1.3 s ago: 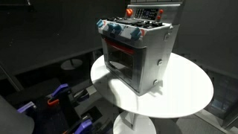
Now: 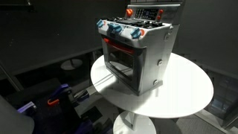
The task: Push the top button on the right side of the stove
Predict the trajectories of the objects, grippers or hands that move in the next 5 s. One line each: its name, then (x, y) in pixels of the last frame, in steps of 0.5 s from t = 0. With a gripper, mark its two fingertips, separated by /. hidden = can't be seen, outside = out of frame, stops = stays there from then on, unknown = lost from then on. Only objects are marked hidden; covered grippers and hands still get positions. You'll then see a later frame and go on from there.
black robot gripper: outside (147, 2)/(162, 3) (157, 6)/(172, 7) (160, 9)/(174, 10) (160, 9)/(174, 10) (159, 7)/(174, 8) (159, 9)/(173, 9) (158, 10)/(173, 11) (159, 12)/(173, 12) (160, 13)/(174, 13) (160, 13)/(174, 13)

